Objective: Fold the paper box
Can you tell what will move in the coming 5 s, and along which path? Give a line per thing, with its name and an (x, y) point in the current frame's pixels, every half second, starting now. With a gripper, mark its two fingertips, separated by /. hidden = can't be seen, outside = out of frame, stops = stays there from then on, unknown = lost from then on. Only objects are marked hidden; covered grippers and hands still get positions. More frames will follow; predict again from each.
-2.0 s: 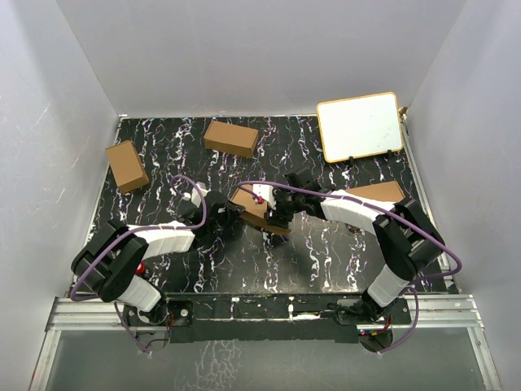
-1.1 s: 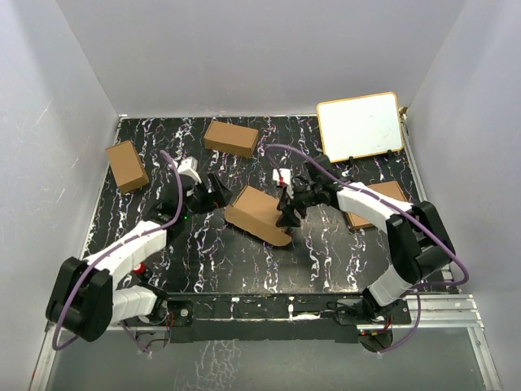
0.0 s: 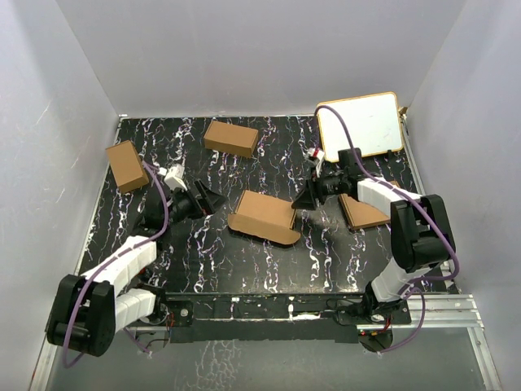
brown cardboard box: (264, 218) (264, 218) (265, 215) (265, 213) (265, 213) (265, 212) (265, 211) (262, 206) (258, 198) (256, 194) (256, 194)
robot's left gripper: (210, 202)/(227, 197) (213, 210)/(228, 203) (216, 214)/(230, 205) (224, 207)/(235, 198) (235, 209)/(246, 199) (243, 209)/(252, 200) (243, 202)/(249, 195) (238, 199)/(244, 192) (231, 194)/(238, 183) stops
robot's right gripper: (291, 205)/(295, 198) (293, 204)/(299, 203) (295, 207)/(298, 208) (297, 207)/(299, 209) (297, 207)/(299, 209) (297, 208)/(300, 209) (297, 207)/(302, 208) (302, 202)/(308, 202) (299, 195)/(308, 176) (262, 217)/(264, 186) (257, 218)/(260, 189)

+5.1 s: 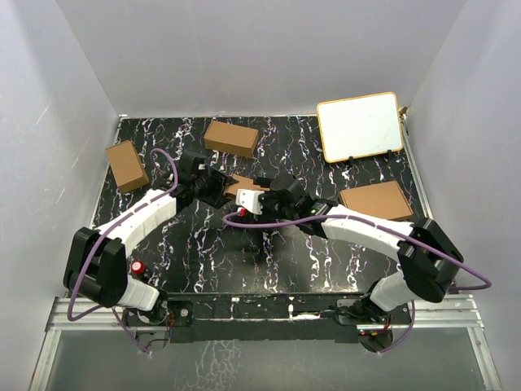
brown cardboard box: (256, 194) (256, 194) (256, 194) (264, 190) (271, 190) (274, 198) (271, 206) (267, 215) stops
robot's left gripper: (232, 196)/(237, 182) (232, 196)/(237, 182) (232, 196)/(237, 182) (227, 195)/(235, 169) (218, 199)/(231, 179) (218, 212)/(233, 201) (221, 220)/(236, 207) (224, 223)/(241, 209) (226, 219)/(243, 205) (226, 216)/(242, 205) (227, 219)/(245, 210)
robot's right gripper: (257, 216)/(261, 188) (258, 210)/(260, 190) (258, 207)/(260, 192) (263, 206)/(266, 191) (279, 191)/(286, 181) (276, 197)/(281, 195) (271, 204)/(276, 207) (265, 212)/(273, 215) (274, 205)/(288, 203) (288, 200)/(297, 191) (282, 219)/(283, 217)

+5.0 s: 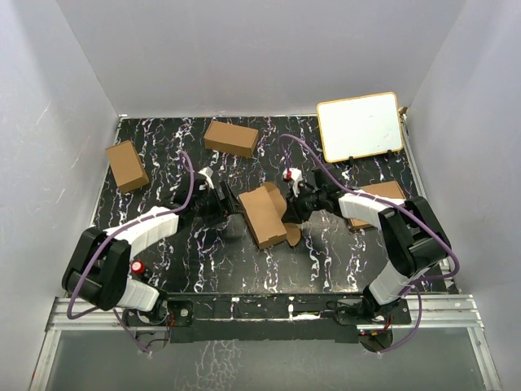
brown cardboard box: (268, 216) (258, 225) stops
robot's left gripper: (227, 219)/(245, 210) (224, 213)/(242, 207) (223, 205)/(242, 201) (220, 220)/(240, 214) (222, 226)/(241, 221) (224, 227)/(242, 223) (226, 227)/(244, 223) (231, 226)/(245, 223) stops
robot's right gripper: (281, 220)/(282, 218) (267, 241)/(268, 234) (285, 262)/(279, 241) (280, 265)/(273, 251) (274, 266)/(269, 256) (272, 262)/(269, 256) (272, 259)/(271, 256) (272, 254)/(272, 252) (273, 250)/(272, 248) stops

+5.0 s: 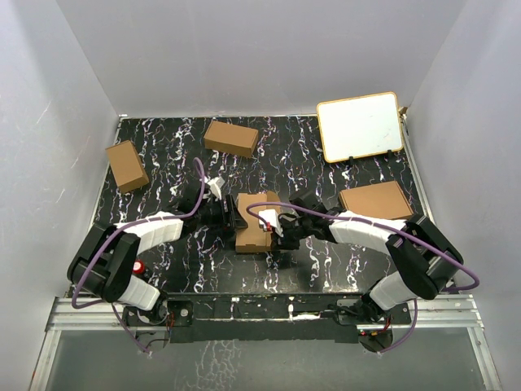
brown cardboard box: (257, 222) (260, 222) (260, 222) (260, 222) (261, 222) (266, 227) (270, 231) stops
robot's left gripper: (235, 228)/(247, 225) (239, 228)/(251, 225) (240, 227)/(252, 224) (240, 226)/(253, 225) (240, 225)/(253, 224) (246, 222)/(257, 228) (251, 222)/(257, 234) (242, 194)/(262, 203) (246, 206)/(263, 209) (250, 210)/(264, 213) (251, 210)/(264, 214)
robot's right gripper: (270, 249)/(270, 248) (266, 249)/(266, 248) (266, 249)/(266, 248) (271, 245)/(271, 241) (278, 235)/(278, 229) (299, 197)/(303, 192) (297, 207)/(303, 200) (296, 209)/(302, 203) (295, 206)/(299, 202) (295, 208)/(297, 206) (294, 210)/(294, 210)

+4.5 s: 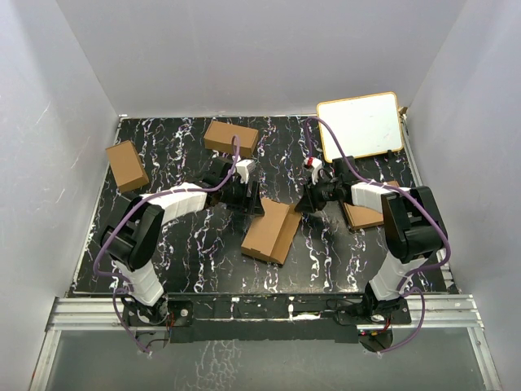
brown cardboard box: (270, 231) (269, 232) (268, 233) (267, 234) (266, 235) (264, 236) (263, 237) stops
robot's right gripper: (295, 209)/(297, 206) (293, 211)/(294, 210) (293, 212)/(293, 211) (293, 213)/(293, 212) (293, 216)/(294, 215) (291, 218)/(292, 217) (292, 221)/(293, 220) (293, 222)/(293, 221) (293, 223)/(293, 222) stops

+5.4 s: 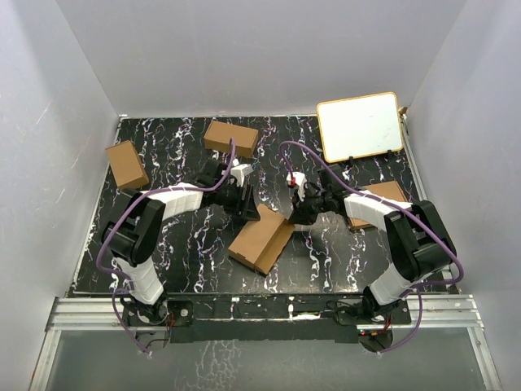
brown cardboard box: (261, 239) (264, 239) (264, 238) (264, 238) (265, 238) (265, 239) (265, 239) (264, 240) (266, 240) (269, 238) (274, 237)
robot's left gripper: (251, 217)/(260, 219) (252, 218)/(262, 220) (250, 218)/(262, 219) (245, 207)/(260, 209) (239, 227)/(253, 226) (247, 236)/(257, 236) (249, 240)/(261, 240) (244, 218)/(260, 220) (249, 216)/(266, 217) (264, 219)/(274, 220) (255, 215)/(272, 214)
robot's right gripper: (287, 222)/(288, 221) (286, 218)/(287, 217) (296, 212)/(298, 206) (301, 242)/(300, 239) (288, 262)/(287, 260) (279, 266)/(278, 264) (278, 263)/(277, 260) (299, 240)/(298, 238) (296, 230)/(296, 228) (291, 231)/(291, 229) (302, 219)/(303, 216)

